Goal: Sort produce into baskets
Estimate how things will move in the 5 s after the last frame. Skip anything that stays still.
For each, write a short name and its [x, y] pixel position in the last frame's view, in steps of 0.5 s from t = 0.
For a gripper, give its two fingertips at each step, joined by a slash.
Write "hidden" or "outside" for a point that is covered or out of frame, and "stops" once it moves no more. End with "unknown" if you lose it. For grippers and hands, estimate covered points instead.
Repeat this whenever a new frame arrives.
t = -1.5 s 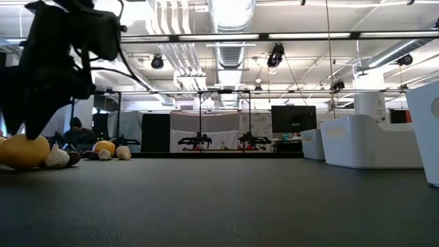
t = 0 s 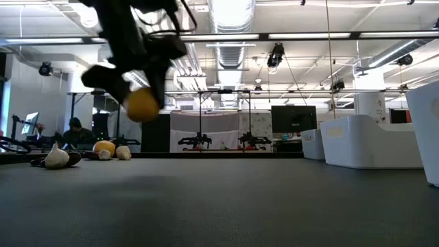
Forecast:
orange-yellow mango: [142, 105] [158, 126] [174, 147] [174, 151] [178, 151] [178, 151] [178, 151] [203, 128] [228, 105] [254, 82] hidden
left gripper: [126, 106]/[161, 108] [156, 118]/[185, 120] [185, 129]/[209, 131] [164, 90]/[185, 98] [113, 84]/[138, 93] [91, 104]/[114, 107] [126, 114]/[138, 99] [127, 121]/[135, 110] [127, 129]/[133, 121] [128, 137]/[130, 132] [108, 134]/[111, 130]
right gripper: outside outside outside outside [284, 37]/[287, 47] [206, 93]/[208, 103] [178, 126]/[181, 130] [204, 116]/[204, 114] [229, 106]/[227, 99] [254, 95]/[250, 84] [284, 111]/[276, 104]

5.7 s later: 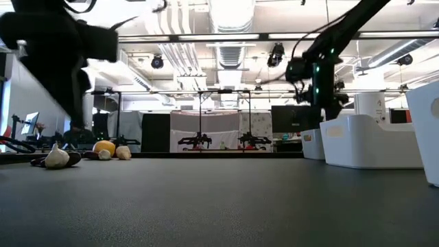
yellow lemon: hidden hidden hidden hidden hidden [33, 120] [98, 130] [179, 144] [197, 147] stops
left gripper: [80, 130]/[84, 128] outside outside outside outside [12, 136]/[27, 123] [91, 146]/[98, 136] [189, 159]/[185, 152] [211, 163]/[205, 157] [213, 165]/[206, 159] [213, 167]/[206, 161]
right gripper: [325, 134]/[313, 133] [292, 66]/[294, 75] [265, 19]/[275, 33] [251, 23]/[262, 35] [252, 25]/[263, 36] [253, 27]/[263, 37] [249, 49]/[255, 58] [243, 76]/[246, 85] [206, 124]/[208, 127] [196, 138]/[199, 139] [193, 140]/[196, 141]

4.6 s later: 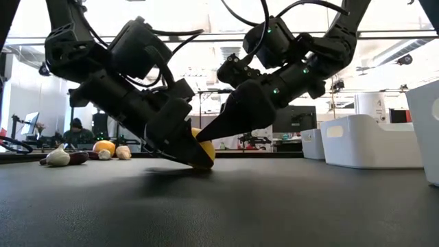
yellow lemon: [198, 148] [199, 149] [198, 150] [195, 150] [188, 152] [191, 151] [194, 141] [197, 137] [253, 94] [309, 69] [313, 121]
left gripper: [213, 165]/[206, 159] [213, 167]/[206, 161] [213, 167]/[206, 162] [193, 169]/[191, 164] [173, 171]/[175, 166] [187, 172]/[190, 167] [189, 172]/[193, 167] [191, 171]/[194, 165] [164, 133]/[167, 128] [145, 90]/[149, 88] [153, 47]/[157, 43]
right gripper: [195, 139]/[198, 140] [192, 140]/[195, 141] [191, 139]/[195, 141] [190, 142]/[193, 142] [197, 158]/[200, 155] [198, 160]/[200, 155] [190, 150]/[193, 145] [189, 148]/[193, 143] [248, 107]/[250, 98] [306, 84]/[310, 75] [309, 127]/[322, 119]

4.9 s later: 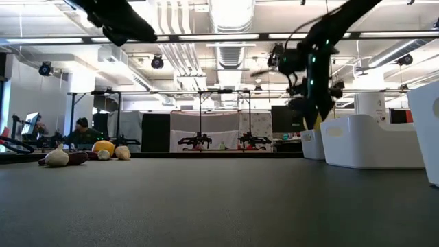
orange-yellow mango: [104, 149] [104, 149] [104, 149] [104, 149] [103, 149] [102, 148] [129, 135] [164, 127] [185, 140] [200, 151] [196, 152]
left gripper: [152, 42]/[156, 38] [154, 69]/[157, 66] [124, 115]/[131, 116] [117, 130]/[131, 133] [99, 141]/[118, 144] [93, 144]/[113, 149] [119, 132]/[137, 137] [154, 126]/[166, 129] [174, 145]/[177, 142] [185, 159]/[183, 152] [163, 153]/[166, 149]
right gripper: [310, 130]/[322, 121] [307, 117]/[320, 111] [264, 52]/[273, 60] [243, 9]/[250, 23] [241, 9]/[248, 21] [241, 10]/[248, 23] [241, 12]/[248, 23] [235, 34]/[241, 43] [217, 88]/[222, 93] [201, 134]/[204, 135] [185, 150]/[191, 146]

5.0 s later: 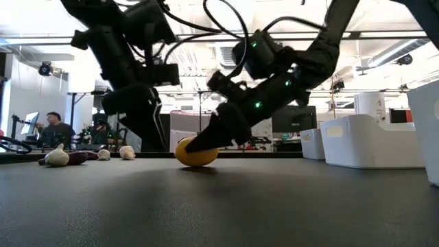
orange-yellow mango: [196, 152] [227, 120] [281, 96] hidden hidden hidden hidden hidden hidden hidden hidden
left gripper: [163, 153]/[166, 149] [146, 159]/[150, 154] [135, 158]/[139, 154] [128, 137]/[131, 133] [121, 119]/[125, 117] outside outside outside outside outside [156, 124]/[164, 114]
right gripper: [185, 150]/[191, 146] [219, 127]/[221, 117] [273, 108]/[284, 96] [311, 120]/[336, 113] [316, 126]/[342, 121] [315, 97]/[339, 90] [313, 80]/[336, 72] [310, 82]/[332, 74] [306, 85]/[328, 76] [285, 90]/[302, 86] [248, 106]/[256, 109]

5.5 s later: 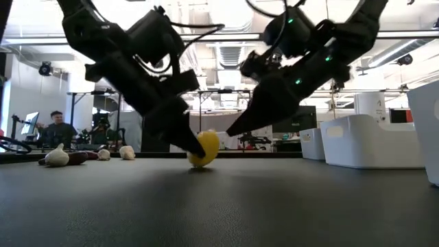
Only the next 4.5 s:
yellow lemon: [203, 149] [206, 151] [209, 153] [223, 141] [289, 93] [328, 109] hidden hidden hidden hidden
left gripper: [203, 157]/[202, 150] [173, 129]/[175, 124] [143, 101]/[147, 98] [111, 55]/[120, 69] [99, 49]/[112, 71] [98, 52]/[112, 74] [98, 56]/[112, 77] stops
right gripper: [226, 132]/[230, 135] [212, 144]/[217, 143] [199, 156]/[204, 151] [208, 147]/[215, 140] [278, 100]/[292, 90] [318, 117]/[336, 110] [328, 135]/[351, 131] [323, 132]/[347, 128] [281, 91]/[298, 91] [232, 73]/[246, 77]

